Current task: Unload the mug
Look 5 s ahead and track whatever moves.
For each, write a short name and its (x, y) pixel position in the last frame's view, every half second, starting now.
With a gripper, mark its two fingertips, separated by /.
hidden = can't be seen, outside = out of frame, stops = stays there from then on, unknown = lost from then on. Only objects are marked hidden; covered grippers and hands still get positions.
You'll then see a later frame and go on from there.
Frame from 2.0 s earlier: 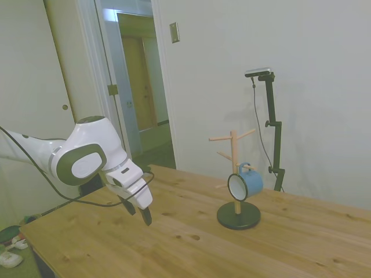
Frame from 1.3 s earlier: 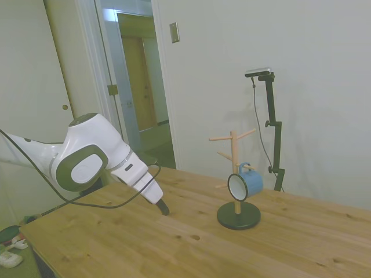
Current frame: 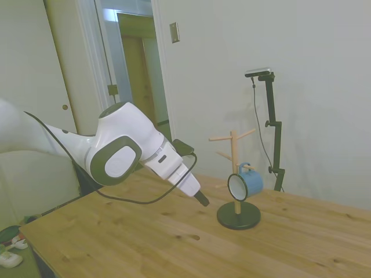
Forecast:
gripper: (209, 204)/(195, 191) (224, 202)/(210, 188) (243, 203)/(229, 188) (249, 196)/(234, 185) (255, 194)/(240, 184) (257, 191)/(242, 183) (257, 189)/(242, 183) (261, 182)/(246, 178) (260, 187)/(246, 182) (256, 187)/(244, 184) (253, 188)/(247, 186)

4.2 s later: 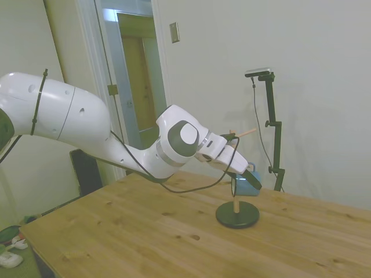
blue enamel mug: (246, 182) (243, 182) (242, 182) (239, 182) (234, 180) (233, 181) (235, 187) (222, 199) (199, 215) (173, 229) (164, 233)
gripper: (259, 187)/(245, 183) (255, 188)/(245, 185) (251, 188)/(248, 187) (249, 187)/(249, 187) (243, 184)/(243, 184) (241, 185)/(241, 185) (245, 189)/(245, 189) (245, 202)/(245, 202) (223, 222)/(223, 222) (181, 233)/(181, 233) (163, 244)/(163, 244)

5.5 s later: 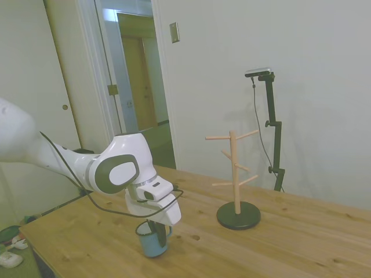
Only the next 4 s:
gripper: (164, 244)/(164, 244) (169, 246)/(169, 246) (169, 247)/(169, 247) (169, 251)/(166, 250) (172, 254)/(162, 250) (172, 256)/(155, 249) (171, 244)/(153, 237) (158, 224)/(140, 219) (141, 227)/(121, 226)

